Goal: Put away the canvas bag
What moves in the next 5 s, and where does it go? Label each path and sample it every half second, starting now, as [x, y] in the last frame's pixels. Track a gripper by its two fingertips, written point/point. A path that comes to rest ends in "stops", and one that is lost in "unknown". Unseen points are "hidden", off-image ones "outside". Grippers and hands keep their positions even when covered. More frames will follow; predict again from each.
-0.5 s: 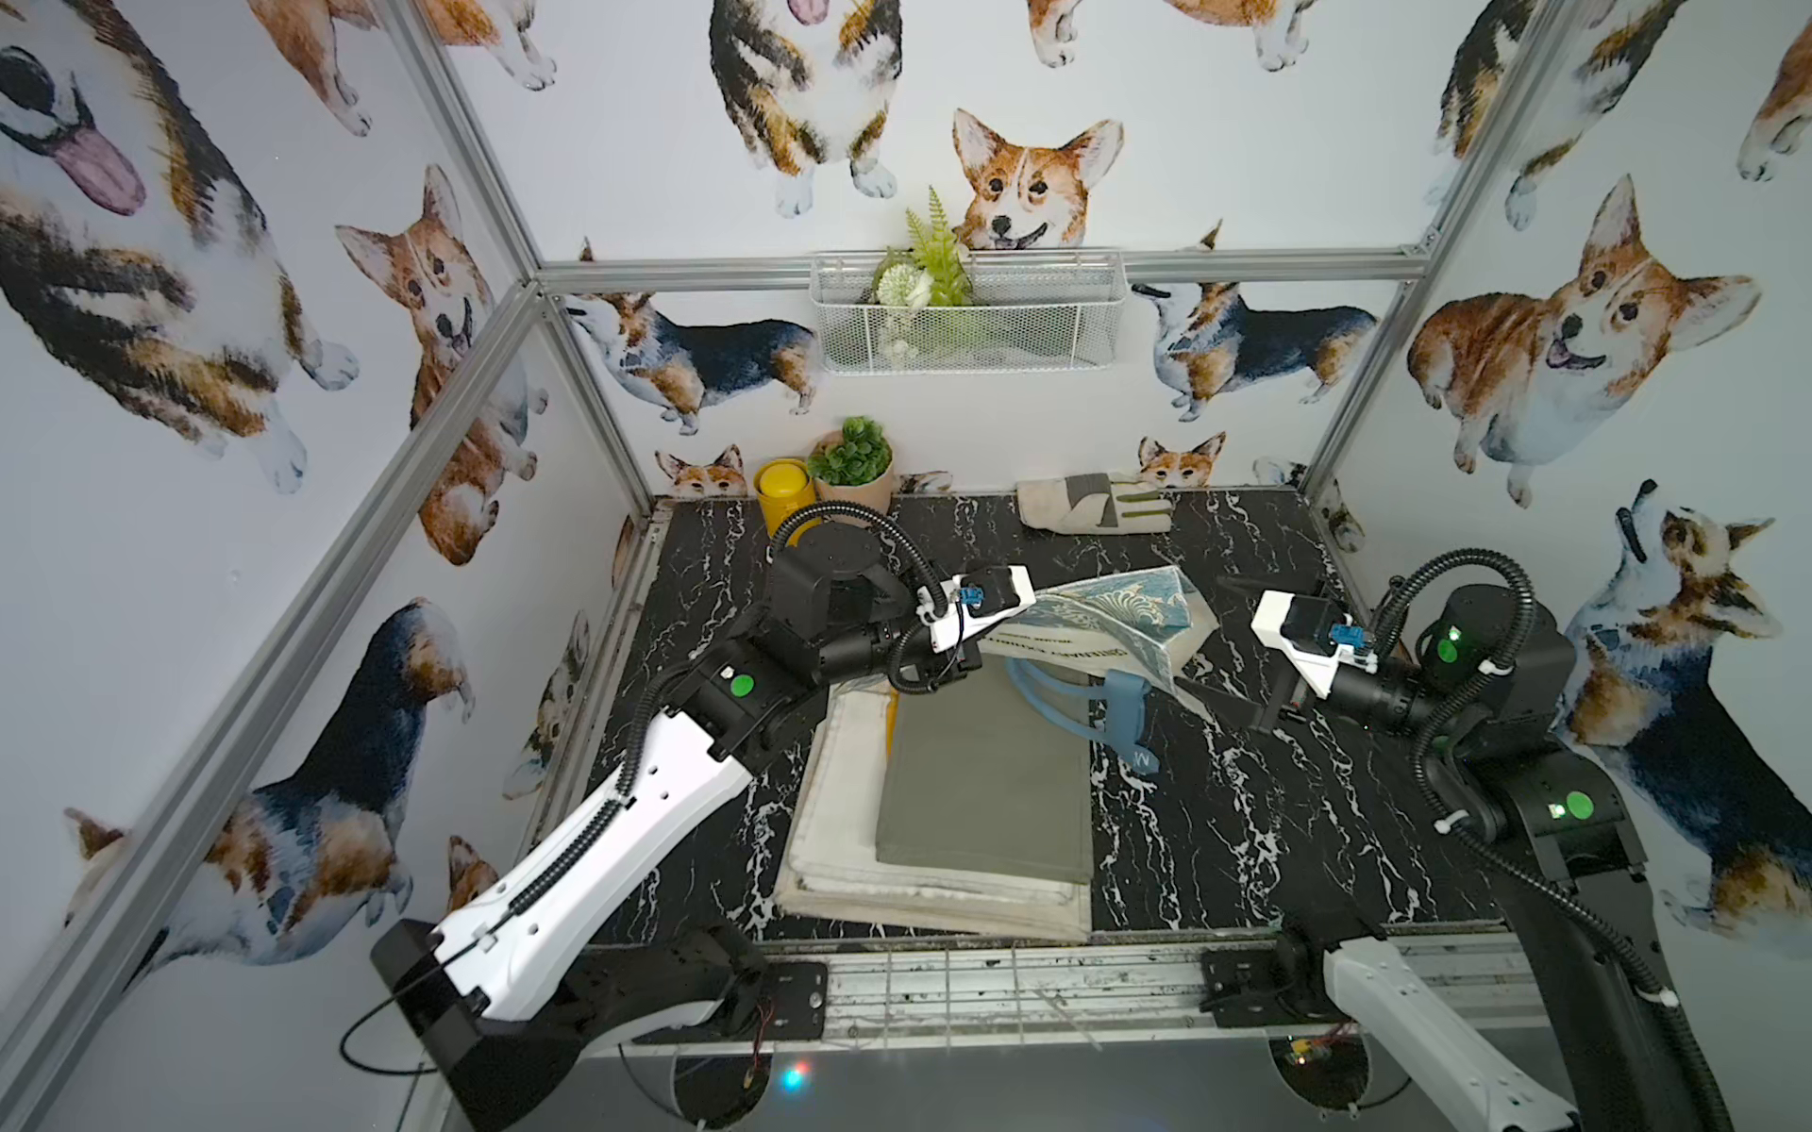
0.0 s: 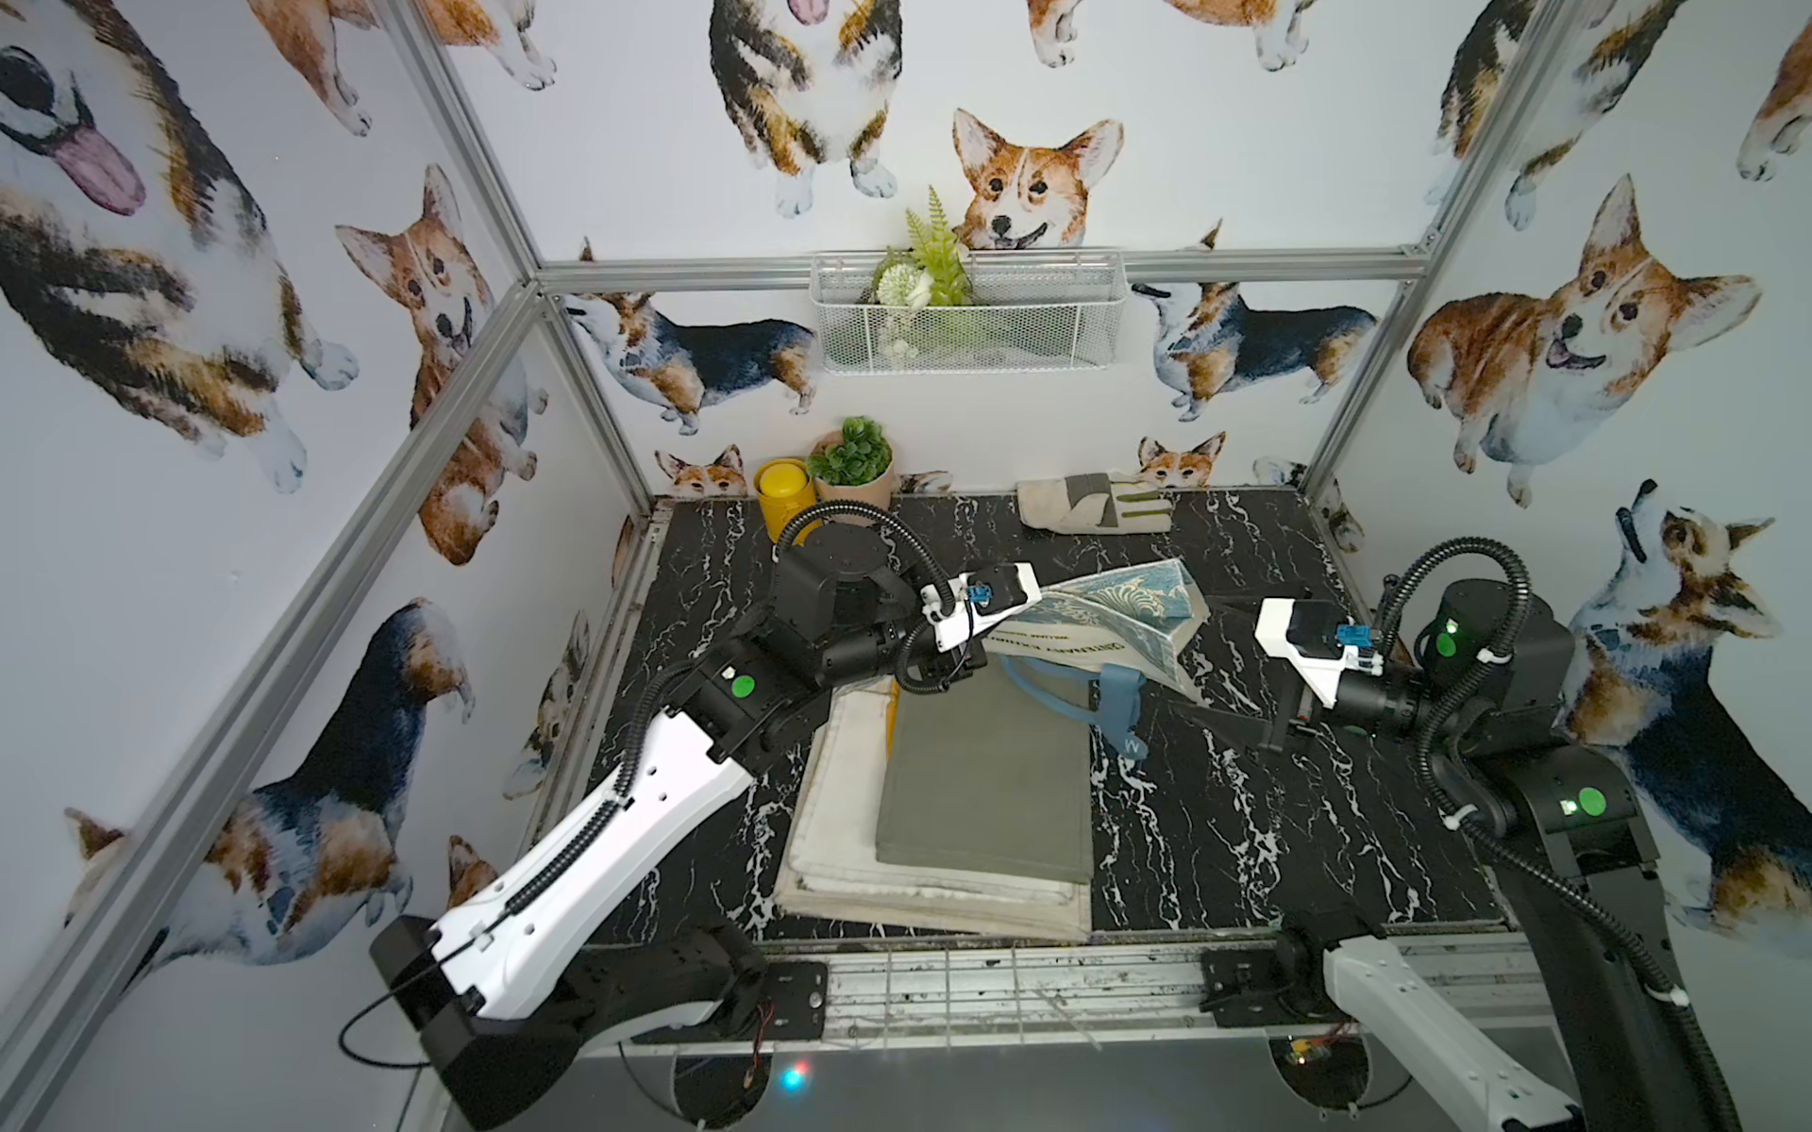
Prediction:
printed canvas bag with blue handles: [1096, 634] [1097, 647] [1098, 660] [1098, 656] [1060, 591] [1002, 538] [978, 632] [971, 713] [974, 726] stops
robot's left gripper: [1022, 595]/[1023, 598] [1035, 625]/[1036, 628] [1036, 631]/[1036, 634] [979, 648]/[997, 705] [927, 615]/[929, 618] [880, 494]/[882, 496] [887, 655]/[889, 657] [878, 732]/[879, 734] [852, 728]/[892, 758] [846, 720]/[902, 751] [844, 795]/[901, 809]
robot's right gripper: [1175, 698]/[1206, 599] [1162, 655]/[1200, 562] [1168, 629]/[1172, 613] [1167, 625]/[1169, 618] [1143, 591]/[1145, 584] [1118, 531]/[1120, 524] [1112, 688]/[1114, 679] [1137, 705]/[1175, 661] [1154, 649]/[1190, 643] [1106, 679]/[1127, 684] [1078, 701]/[1091, 711]

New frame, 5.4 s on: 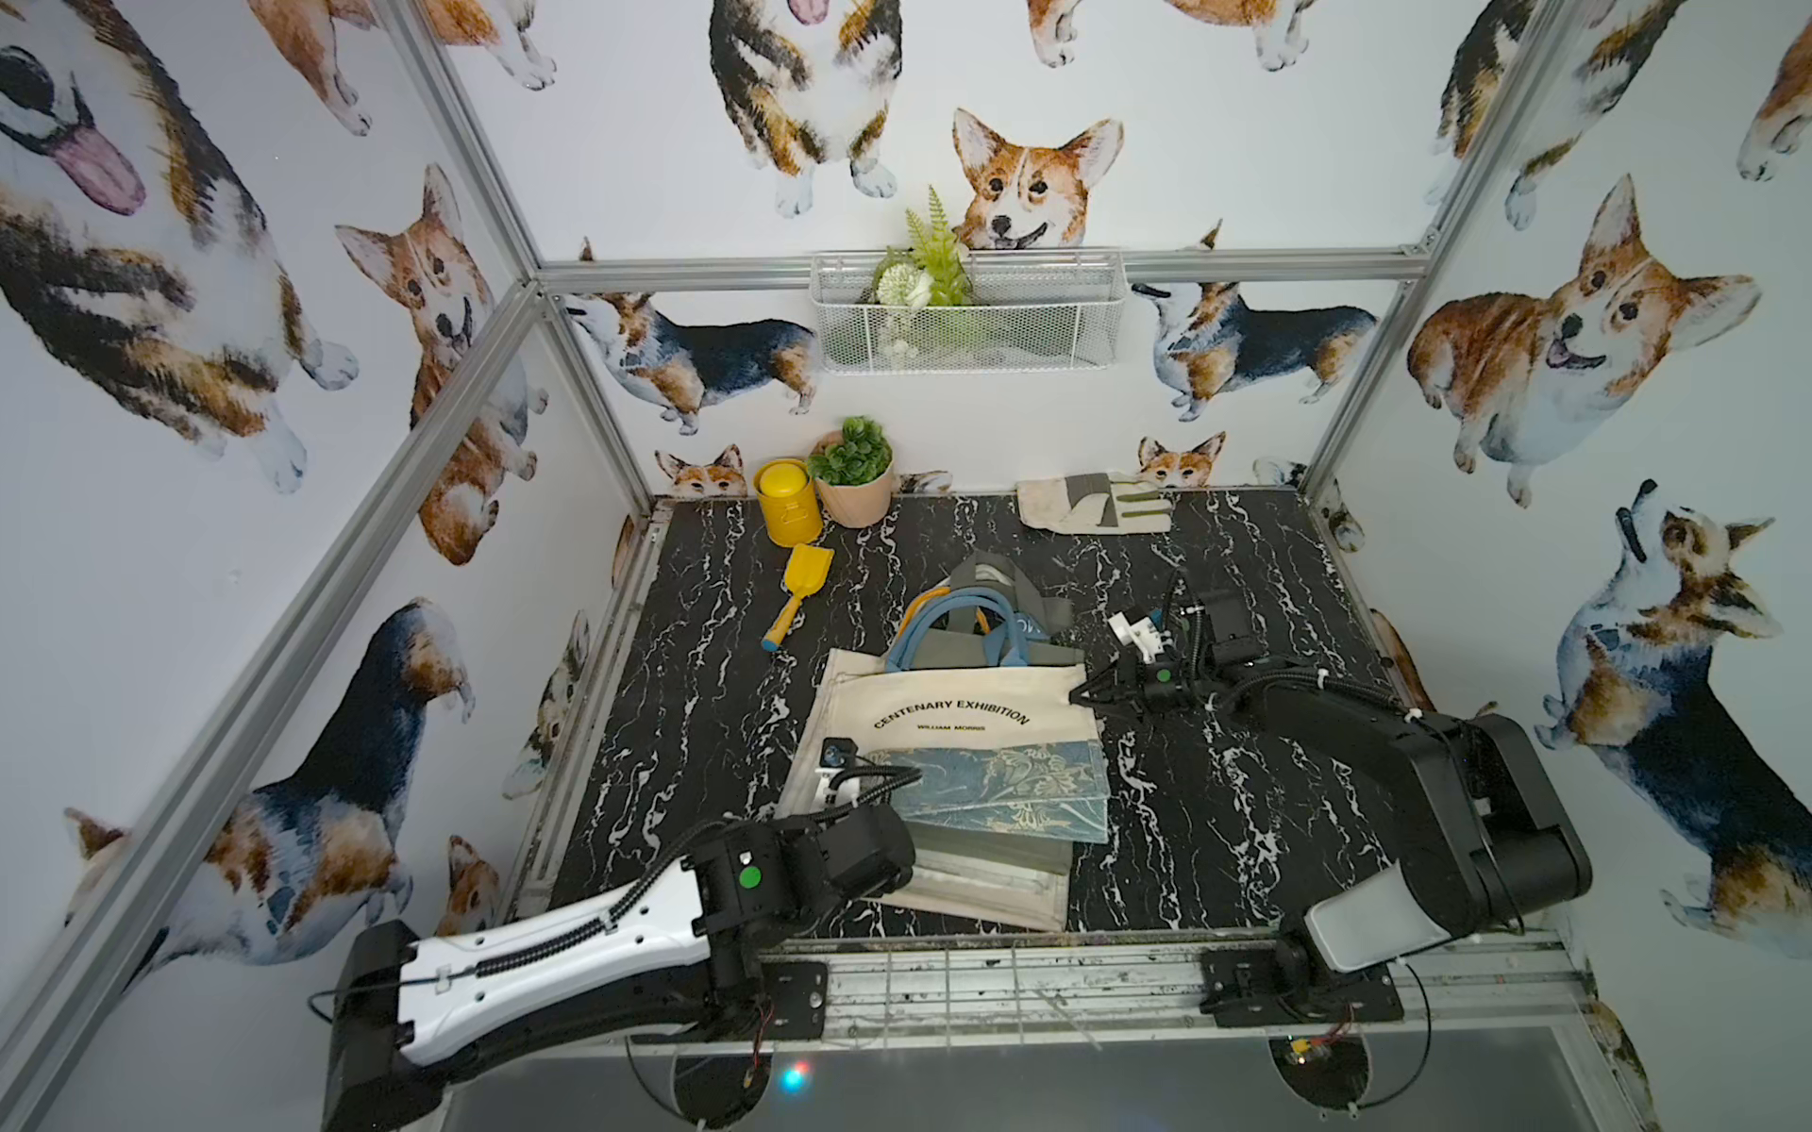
printed canvas bag with blue handles: [965, 739] [959, 726] [962, 725] [964, 723] [956, 709] [937, 714] [933, 728] stops
robot's left gripper: [841, 827]/[898, 833] [836, 813]/[905, 811] [786, 792]/[856, 772] [826, 756]/[881, 740] [854, 734]/[854, 734] [831, 674]/[834, 674] [784, 713]/[841, 710] [860, 735]/[913, 735] [895, 764]/[946, 767] [759, 678]/[836, 677] [704, 713]/[776, 705]
robot's right gripper: [1071, 697]/[1073, 699] [1072, 681]/[1073, 683] [1072, 686]/[1074, 687] [1073, 682]/[1074, 683] [1068, 682]/[1070, 683] [1056, 682]/[1057, 683] [1051, 680]/[1070, 686] [1042, 725]/[1053, 725] [1036, 751]/[1052, 749] [1157, 653]/[1225, 648] [1223, 665]/[1294, 679]

